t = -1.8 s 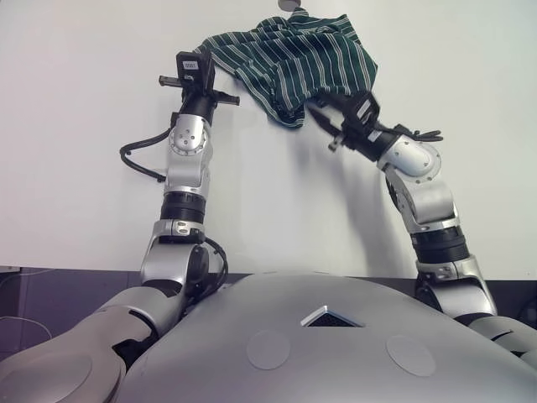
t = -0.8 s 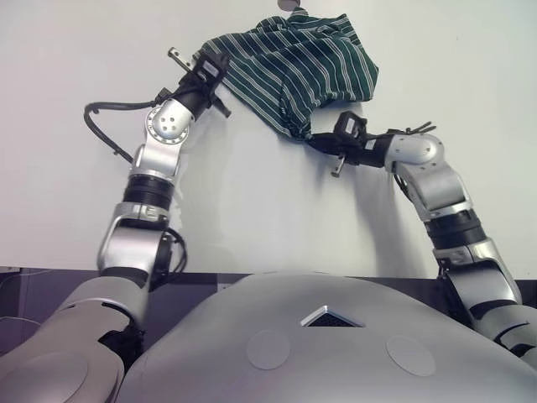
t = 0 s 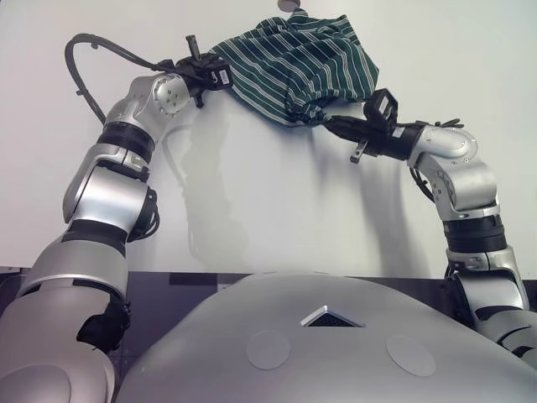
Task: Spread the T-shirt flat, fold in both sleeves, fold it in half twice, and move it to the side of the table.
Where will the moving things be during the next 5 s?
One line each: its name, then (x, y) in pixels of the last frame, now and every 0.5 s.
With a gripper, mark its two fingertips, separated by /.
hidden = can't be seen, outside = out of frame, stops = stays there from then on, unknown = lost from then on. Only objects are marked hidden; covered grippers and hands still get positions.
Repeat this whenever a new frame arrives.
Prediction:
green striped T-shirt: (296, 67) (315, 36) hidden hidden (307, 126) (304, 136) (301, 146) (300, 145) (300, 142) (305, 144) (306, 144)
left gripper: (219, 62)/(219, 65) outside outside outside (235, 207)/(235, 210) (206, 177)/(209, 186) (178, 148)/(183, 162) (198, 97)/(195, 107) (195, 80)/(194, 85) (256, 74)/(256, 78) (261, 55)/(262, 63)
right gripper: (323, 124)/(324, 121) outside outside outside (379, 233)/(380, 228) (392, 173)/(395, 167) (405, 114)/(409, 105) (408, 89)/(411, 82) (408, 80)/(410, 75) (408, 79)/(411, 72) (405, 83)/(407, 76)

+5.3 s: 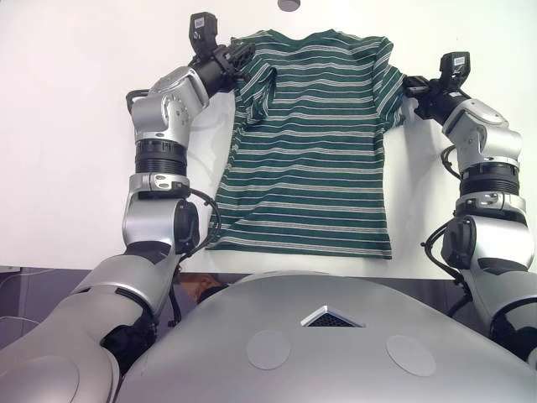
green striped T-shirt: (306, 144) (300, 148) (300, 149) (300, 150) (300, 142) (302, 124) (305, 103) (302, 98) (294, 104) (287, 110) (282, 104)
left gripper: (253, 43)/(254, 52) (253, 47)/(253, 55) (200, 128)/(206, 164) (218, 198)/(209, 221) (233, 183)/(229, 192) (243, 125)/(242, 129) (260, 51)/(256, 57) (252, 46)/(248, 55) (227, 85)/(225, 100) (201, 125)/(201, 144) (215, 105)/(215, 118)
right gripper: (403, 86)/(404, 79) (332, 74)/(332, 69) (383, 187)/(387, 165) (384, 228)/(383, 218) (379, 192)/(378, 188) (391, 125)/(391, 117) (407, 55)/(407, 43) (402, 59)/(403, 43) (383, 112)/(384, 94) (363, 165)/(366, 144) (347, 141)/(349, 127)

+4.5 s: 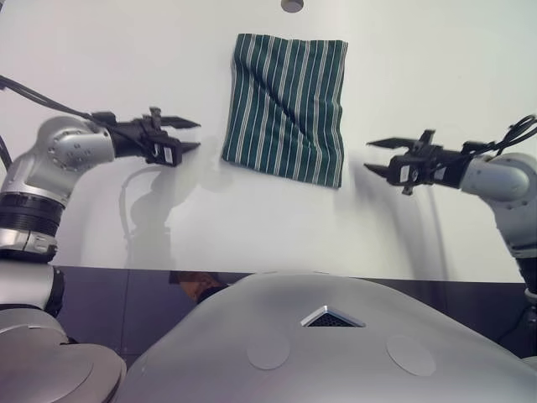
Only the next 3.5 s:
green striped T-shirt: (287, 110) (282, 104) (276, 98) (277, 81) (274, 79) (381, 88) (491, 99) (494, 114)
left gripper: (201, 125)/(201, 144) (215, 105)/(215, 118) (229, 85)/(229, 93) (235, 49)/(236, 58) (205, 8)/(209, 10) (186, 15)/(188, 19) (177, 32)/(177, 41) (187, 42)/(187, 50)
right gripper: (363, 165)/(366, 144) (347, 141)/(349, 127) (331, 118)/(332, 110) (318, 86)/(321, 79) (301, 63)/(299, 53) (405, 80)/(404, 70) (503, 93)/(505, 83) (460, 53)/(463, 43)

